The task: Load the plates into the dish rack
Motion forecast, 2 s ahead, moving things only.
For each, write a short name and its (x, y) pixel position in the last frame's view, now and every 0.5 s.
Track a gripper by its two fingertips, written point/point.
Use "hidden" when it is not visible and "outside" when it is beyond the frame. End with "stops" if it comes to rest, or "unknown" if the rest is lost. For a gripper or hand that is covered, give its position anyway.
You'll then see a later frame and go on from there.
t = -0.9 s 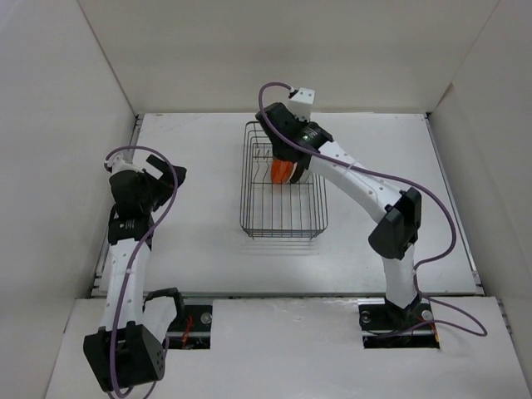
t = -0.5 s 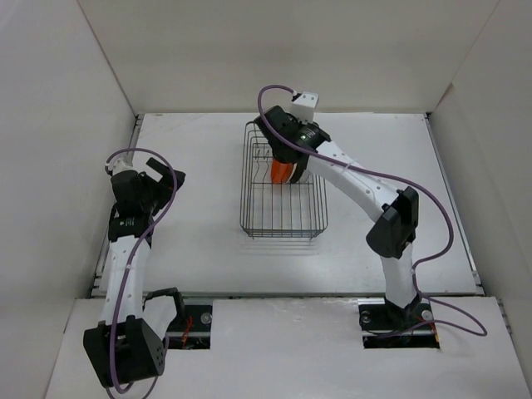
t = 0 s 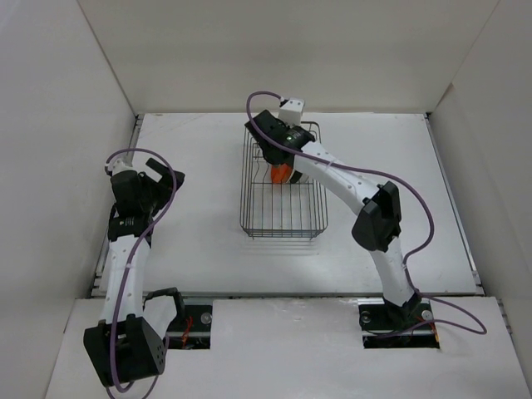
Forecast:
robot's left gripper: (163, 194)/(182, 174) (163, 195)/(182, 174) (162, 195)/(180, 174) (142, 163)/(164, 141) (139, 159)/(163, 138)
robot's right gripper: (290, 144)/(291, 144) (283, 150)/(287, 151) (266, 142)/(295, 143) (340, 131)/(377, 129) (447, 172)/(481, 182)

